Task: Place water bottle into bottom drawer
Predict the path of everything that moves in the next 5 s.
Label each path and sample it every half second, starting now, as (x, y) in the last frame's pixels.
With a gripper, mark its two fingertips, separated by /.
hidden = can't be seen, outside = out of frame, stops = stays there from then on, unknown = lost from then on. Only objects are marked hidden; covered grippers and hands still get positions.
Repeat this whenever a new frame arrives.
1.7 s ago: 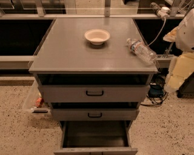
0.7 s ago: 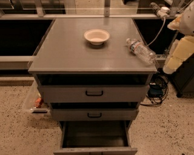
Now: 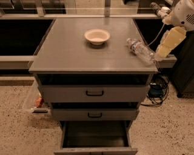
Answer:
clear plastic water bottle: (142, 51) (142, 51) (142, 51) (142, 51) (142, 51) (142, 51) (142, 51) (142, 49) (145, 47) (147, 45) (155, 44)
robot gripper with yellow fingers: (157, 59)/(158, 52) (152, 54)/(153, 48) (145, 53)/(147, 46) (138, 54)/(141, 46) (135, 57)/(138, 48) (133, 58)/(137, 49) (134, 56)/(137, 49) (135, 54)/(137, 49) (137, 52)/(139, 47) (140, 49)/(141, 45) (146, 48)/(147, 44)

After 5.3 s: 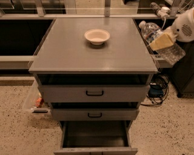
clear plastic water bottle: (162, 43) (160, 58) (157, 74) (153, 93) (147, 113) (145, 122) (143, 125) (144, 125) (143, 126) (141, 127) (140, 127)
robot gripper with yellow fingers: (151, 48)/(152, 43) (149, 62)/(150, 57) (146, 78)/(147, 73) (143, 96)/(144, 91) (140, 114)/(141, 110) (139, 122)/(139, 118) (137, 126)/(138, 121) (138, 126)/(139, 122) (138, 125)/(139, 122) (136, 126)/(137, 123) (136, 127)/(136, 123)

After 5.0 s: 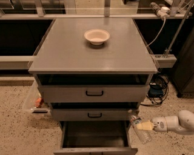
clear plastic water bottle: (140, 127) (138, 132) (133, 137) (129, 141) (126, 140) (123, 135) (122, 135) (122, 135) (121, 134) stops
robot gripper with yellow fingers: (136, 127)/(136, 123) (134, 131)/(135, 128) (130, 135)/(130, 133) (126, 139)/(126, 136) (122, 137)/(122, 135) (120, 133)/(120, 131) (119, 132)/(119, 130) (118, 132)/(118, 130) (116, 132)/(117, 130) (115, 132)/(116, 131) (115, 133)/(115, 131)

